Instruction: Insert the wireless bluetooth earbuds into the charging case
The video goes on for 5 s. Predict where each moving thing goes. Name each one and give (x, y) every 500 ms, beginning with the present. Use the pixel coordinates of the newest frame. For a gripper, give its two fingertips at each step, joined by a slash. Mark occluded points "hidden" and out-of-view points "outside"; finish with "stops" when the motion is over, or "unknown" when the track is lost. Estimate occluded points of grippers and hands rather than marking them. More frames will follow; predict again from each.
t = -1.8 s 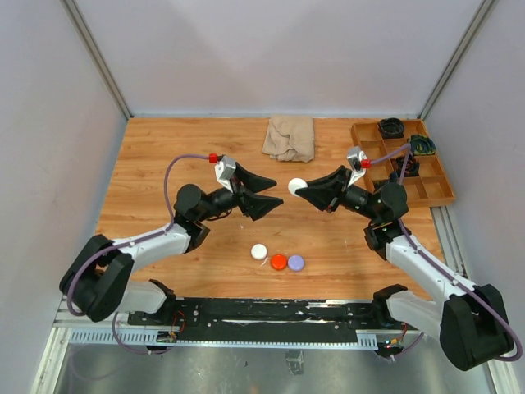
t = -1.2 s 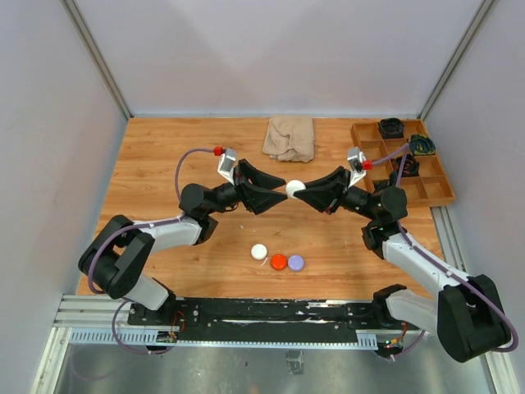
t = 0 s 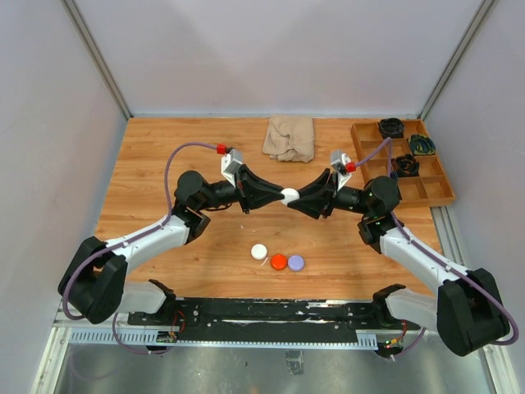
white earbud charging case: (290, 196) (288, 200) (286, 199) (286, 198) (285, 200) (284, 202) (284, 207) (285, 212) stops
robot's left gripper: (283, 192)/(283, 193) (282, 196)/(282, 198) (279, 189)/(284, 205) (279, 188)/(286, 204) (275, 182)/(283, 197) (271, 178)/(281, 193) (248, 178)/(267, 186) (202, 196)/(224, 190) (186, 207)/(206, 197) (186, 212)/(205, 202) (183, 222)/(202, 212)
robot's right gripper: (288, 204)/(289, 196) (286, 207)/(287, 202) (285, 205)/(285, 199) (285, 205)/(285, 199) (284, 207)/(285, 201) (284, 209)/(284, 203) (283, 215)/(283, 209) (284, 219)/(286, 213) stops

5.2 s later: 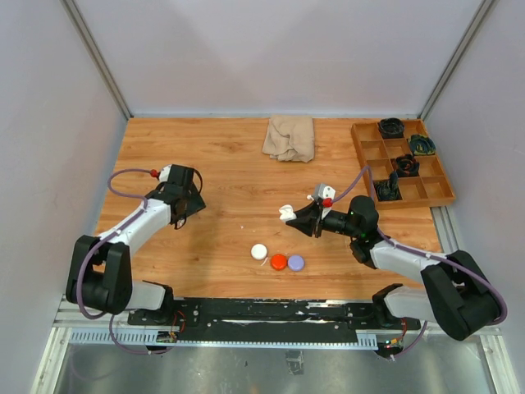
white earbud charging case: (287, 214) (284, 217) (284, 217) (283, 218) (283, 216) (281, 212) (280, 205) (278, 201) stops
white wireless earbud: (181, 222) (181, 222) (181, 222) (182, 222) (190, 214) (209, 199) (235, 189) (262, 194) hidden hidden hidden
robot's left gripper: (179, 216)/(198, 206) (172, 215)/(187, 209) (175, 222)/(186, 219) (180, 221)/(185, 219) (188, 218)/(192, 217) (210, 193)/(214, 192) (232, 181)/(235, 180) (260, 183)/(264, 183) (275, 190)/(279, 190) (278, 191)/(281, 192) (278, 194)/(282, 195)
robot's right gripper: (286, 221)/(288, 216) (284, 224)/(285, 219) (283, 225)/(285, 219) (283, 226)/(284, 220) (282, 225)/(284, 219) (280, 221)/(281, 215) (279, 213)/(281, 207) (275, 208)/(277, 202) stops

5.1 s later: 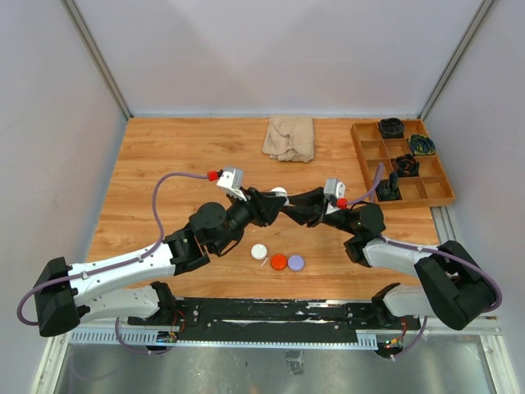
white earbud charging case: (279, 196) (279, 196) (281, 195) (281, 194) (278, 196) (276, 199) (274, 201) (270, 204) (269, 208) (271, 212) (272, 213)
robot's left gripper: (275, 193)/(285, 196) (262, 193)/(281, 202) (256, 194)/(270, 205) (266, 198)/(270, 208) (271, 199)/(274, 209) (271, 198)/(273, 207) (269, 199)/(270, 204) (264, 200)/(266, 205) (265, 206)/(268, 212) (267, 210)/(270, 216) (267, 206)/(272, 220)
robot's right gripper: (277, 205)/(278, 198) (277, 204)/(279, 198) (279, 203)/(280, 197) (279, 201)/(280, 195) (278, 203)/(279, 197) (273, 207)/(273, 200) (272, 208)/(271, 201) (274, 217)/(272, 199) (274, 214)/(272, 199) (273, 214)/(272, 208) (273, 214)/(272, 208)

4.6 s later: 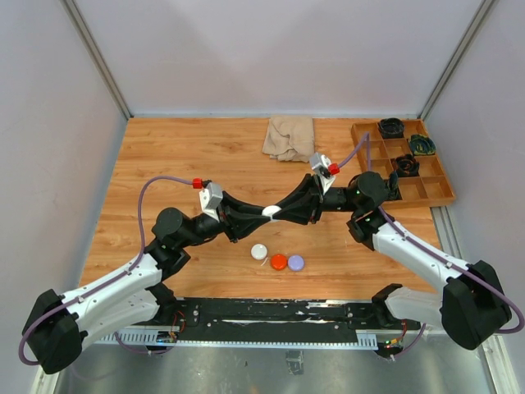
white earbud charging case: (272, 213) (271, 212) (270, 212) (270, 212) (270, 212) (269, 212) (268, 213) (266, 215) (267, 218) (267, 219) (259, 217)
robot's left gripper: (267, 210)/(270, 216) (268, 207)/(273, 220) (270, 208)/(274, 220) (272, 211)/(274, 216) (272, 208)/(275, 220) (273, 210)/(275, 218) (272, 213)/(274, 220) (270, 216)/(272, 223) (271, 219)/(273, 226) (271, 223)/(273, 230) (259, 218)/(263, 223)
robot's right gripper: (273, 214)/(272, 208) (272, 214)/(272, 208) (271, 213)/(271, 208) (272, 213)/(271, 207) (272, 212)/(271, 206) (270, 213)/(270, 207) (270, 217)/(270, 202) (271, 218)/(272, 199) (271, 213)/(274, 194) (272, 208)/(277, 189) (286, 195)/(299, 183)

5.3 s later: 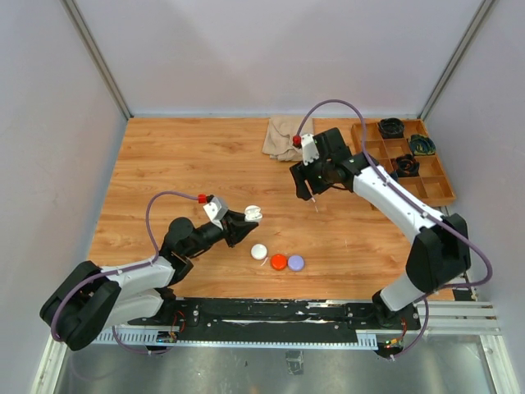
white wireless earbud: (310, 197) (310, 197) (310, 197) (310, 198) (311, 198) hidden (271, 195) (262, 208) (255, 212) hidden hidden
robot's right gripper: (298, 195)/(313, 185) (303, 197)/(314, 191) (309, 200)/(316, 196) (310, 199)/(314, 197) (310, 201)/(313, 199) (297, 186)/(300, 184) (277, 191)/(280, 188) (260, 209)/(262, 204) (251, 211)/(253, 207) stops

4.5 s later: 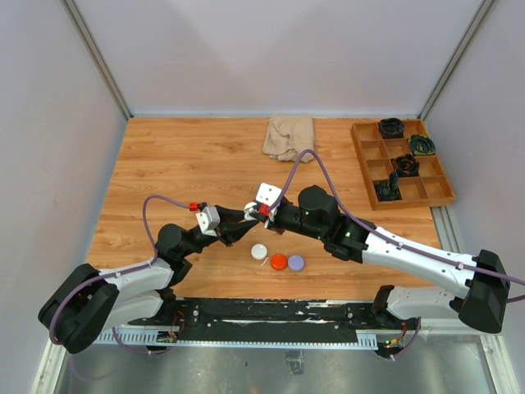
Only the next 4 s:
white earbud charging case: (253, 212) (253, 211) (253, 211) (259, 217) (262, 221) (262, 215) (260, 223) (261, 228) (262, 230)
white wireless earbud: (249, 216) (249, 215) (249, 214) (256, 221) (258, 225) hidden hidden hidden hidden
robot's left gripper: (256, 213)/(259, 219) (256, 212)/(259, 219) (257, 212)/(260, 219) (262, 219)/(264, 226) (265, 223)/(266, 231) (265, 216)/(267, 221) (258, 222)/(262, 224) (261, 236)/(265, 237) (240, 230)/(260, 229)
robot's right gripper: (249, 213)/(251, 208) (250, 212)/(251, 208) (249, 215)/(253, 206) (259, 228)/(266, 199) (262, 243)/(263, 209) (264, 243)/(266, 209) (282, 229)/(299, 202) (296, 235)/(318, 214) (313, 230)/(339, 216)

